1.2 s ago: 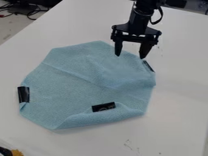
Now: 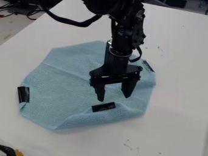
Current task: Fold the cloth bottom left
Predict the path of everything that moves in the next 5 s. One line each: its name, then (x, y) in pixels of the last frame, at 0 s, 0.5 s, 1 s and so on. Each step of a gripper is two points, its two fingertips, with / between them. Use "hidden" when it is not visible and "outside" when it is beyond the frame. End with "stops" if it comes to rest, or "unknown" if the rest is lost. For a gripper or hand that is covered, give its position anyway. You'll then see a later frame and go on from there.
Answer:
light blue cloth with black tape: (87, 85) (87, 85) (87, 85) (87, 85) (85, 86) (85, 86) (85, 86) (85, 85) (85, 85) (84, 85) (81, 87)
black robot gripper: (101, 101)/(127, 98) (100, 108)/(125, 104) (103, 109)/(122, 106) (108, 109)/(118, 108) (111, 109)/(115, 109) (110, 106)/(114, 106) (112, 98)/(119, 97) (110, 102)/(122, 99) (109, 107)/(126, 100) (105, 111)/(127, 102) (95, 113)/(119, 105)

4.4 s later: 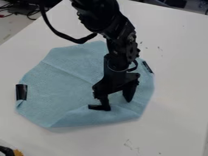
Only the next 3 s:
light blue cloth with black tape: (85, 85) (82, 87) (80, 88) (80, 88) (81, 87) (83, 87) (84, 87)
black robot gripper: (107, 110)/(129, 102) (97, 113)/(120, 105) (91, 116)/(116, 108) (93, 120)/(115, 112) (97, 119)/(112, 113) (104, 119)/(114, 115) (111, 119)/(115, 117)

